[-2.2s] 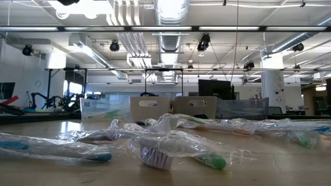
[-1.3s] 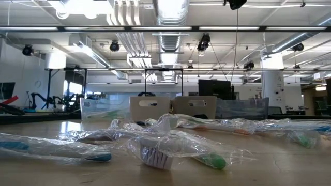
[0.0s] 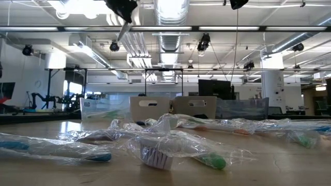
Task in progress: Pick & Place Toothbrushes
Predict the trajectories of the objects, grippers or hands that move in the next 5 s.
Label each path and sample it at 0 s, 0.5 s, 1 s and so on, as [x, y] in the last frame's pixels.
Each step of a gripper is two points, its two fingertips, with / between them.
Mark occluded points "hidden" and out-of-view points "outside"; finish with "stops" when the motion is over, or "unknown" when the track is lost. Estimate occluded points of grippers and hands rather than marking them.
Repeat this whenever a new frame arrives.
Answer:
wrapped green toothbrush: [127, 26] [125, 49] [121, 68] [117, 76] [111, 82] [107, 90] [107, 100] [107, 110] stops
robot's left gripper: [129, 21]/[130, 21] [127, 46]/[128, 46] [122, 67]/[122, 68] [115, 78]/[116, 78] [112, 80]/[113, 81] [105, 90]/[106, 90] [106, 102]/[107, 103] [106, 111]/[107, 112] [106, 108]/[109, 111] [102, 97]/[104, 100] [104, 85]/[106, 89]
robot's right gripper: outside outside outside outside outside outside outside outside outside outside [211, 1]/[210, 3]

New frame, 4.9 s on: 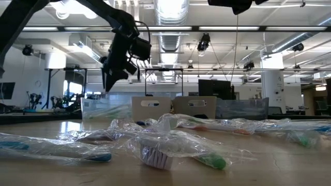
wrapped blue toothbrush: [48, 149] [48, 149] [48, 149] [48, 149] [48, 149] [48, 149] [48, 149] [48, 149] [40, 151] [27, 158] [16, 126]
robot's left gripper: [104, 88]/[106, 91] [109, 71]/[109, 74] [95, 58]/[91, 60] [70, 60]/[54, 59] [46, 85]/[18, 81] [18, 92]/outside outside outside outside outside outside
robot's right gripper: [211, 1]/[210, 2] [213, 4]/[211, 7] [212, 4]/[211, 6] [212, 5]/[211, 6] [212, 5]/[211, 6] [213, 8]/[212, 8] stops

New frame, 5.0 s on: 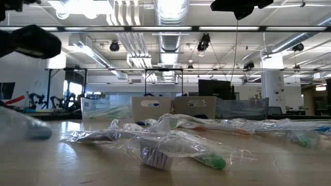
wrapped blue toothbrush: [16, 126] [83, 72] [111, 60] [138, 45] [157, 36] [175, 27] [182, 28] [185, 30] [187, 30] stops
robot's left gripper: outside [55, 77]/[49, 80] [96, 46]/[92, 49] [122, 12]/[120, 15] [142, 16]/[139, 19] [151, 2]/[149, 5] [156, 2]/[154, 5] [159, 4]/[157, 7] [159, 4]/[158, 7] [160, 4]/[157, 8] [161, 0]/[155, 11]
robot's right gripper: [213, 8]/[213, 8] [213, 8]/[212, 9] [212, 7]/[212, 8] [209, 7]/[208, 8] [193, 12]/[193, 14] [189, 17]/[189, 22] [188, 16]/[189, 25] [184, 24]/[187, 32] [183, 34]/[184, 38] stops

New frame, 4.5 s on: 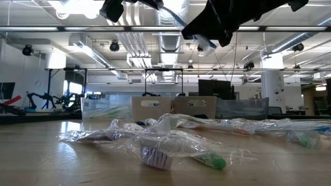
wrapped blue toothbrush: [188, 30] [188, 29] [188, 27] [196, 34] [210, 48] [224, 60] [238, 66] [243, 76] [240, 80] [239, 87] [239, 93]
robot's left gripper: [160, 4]/[157, 8] [161, 0]/[155, 11] outside/[139, 7] [105, 20]/[105, 28] [106, 52]/[108, 60] [124, 32]/[124, 30] stops
robot's right gripper: [183, 34]/[184, 37] [183, 36]/[183, 36] [183, 36]/[184, 37] [186, 38]/[186, 38] [202, 64]/[203, 64] [229, 66]/[229, 66] [244, 73]/[244, 73] [253, 81]/[253, 81] [244, 83]/[244, 83] [246, 93]/[246, 93] [245, 97]/[245, 97]

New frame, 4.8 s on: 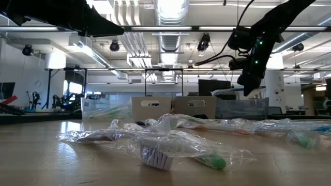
wrapped blue toothbrush: [238, 91] [239, 97] [240, 102] [241, 106] stops
robot's right gripper: [245, 96]/[246, 96] [247, 102]/[247, 101] [247, 106]/[247, 106] [246, 111]/[246, 110] [245, 106]/[246, 104] [243, 104]/[244, 102] [241, 100]/[241, 98] [244, 104]/[245, 101] [239, 89]/[242, 85] [229, 62]/[232, 60] [214, 40]/[216, 40]

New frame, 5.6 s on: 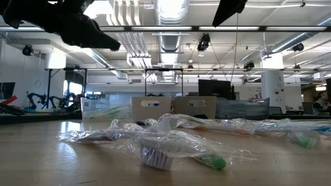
wrapped purple toothbrush: [115, 127] [115, 127] [115, 127] [113, 127] [112, 127] [105, 127] [90, 127] [75, 126] [85, 113] [136, 84] [167, 53]
robot's left gripper: [119, 44]/[118, 46] [114, 66]/[102, 73] [115, 100]/[97, 108] [121, 114]/[99, 122] [120, 126]/[99, 133] [101, 131]/[85, 134] [83, 133]/[76, 134] [75, 128]/[72, 128] [75, 113]/[73, 114] [129, 82]/[128, 83] [169, 42]/[168, 44]
robot's right gripper: [214, 26]/[215, 27] [217, 20]/[217, 21] [217, 20]/[217, 20] [222, 32]/[222, 32] [229, 48]/[229, 48] [230, 50]/[229, 50] [229, 49]/[229, 49] [229, 49]/[229, 49] [228, 49]/[228, 49] [228, 49]/[228, 49] [223, 46]/[223, 46]

